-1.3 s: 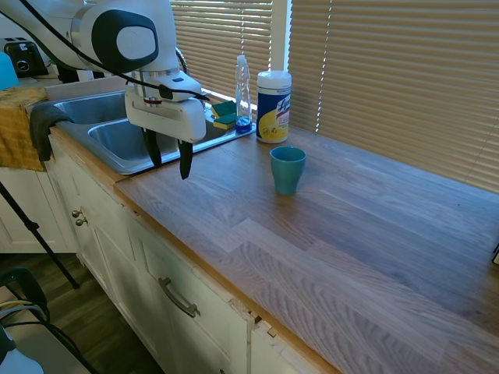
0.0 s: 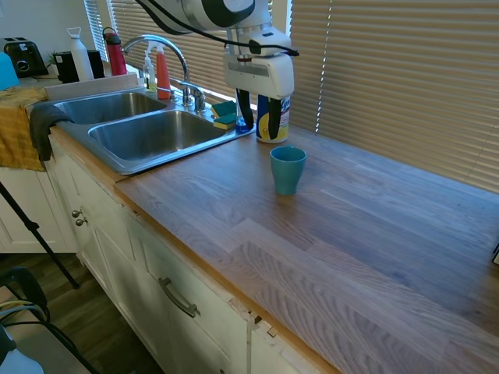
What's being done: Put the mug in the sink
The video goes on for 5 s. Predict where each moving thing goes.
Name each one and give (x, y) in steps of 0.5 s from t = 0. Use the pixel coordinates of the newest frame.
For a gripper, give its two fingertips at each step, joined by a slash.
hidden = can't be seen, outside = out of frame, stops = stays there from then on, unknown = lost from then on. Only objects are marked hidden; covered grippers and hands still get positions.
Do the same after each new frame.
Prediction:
teal mug: (288, 170) (288, 170) (288, 170) (288, 171) (288, 171) (276, 159) (233, 116) (187, 105) (179, 126) (187, 147) (186, 155)
gripper: (273, 135)/(252, 126) (289, 154)/(269, 144) (289, 170)/(270, 160) (287, 173)/(273, 165) (283, 169)/(276, 165) (272, 147)/(272, 147) (224, 100)/(224, 100) (175, 91)/(175, 91) (167, 116)/(167, 116) (178, 140)/(178, 140) (176, 150)/(176, 150)

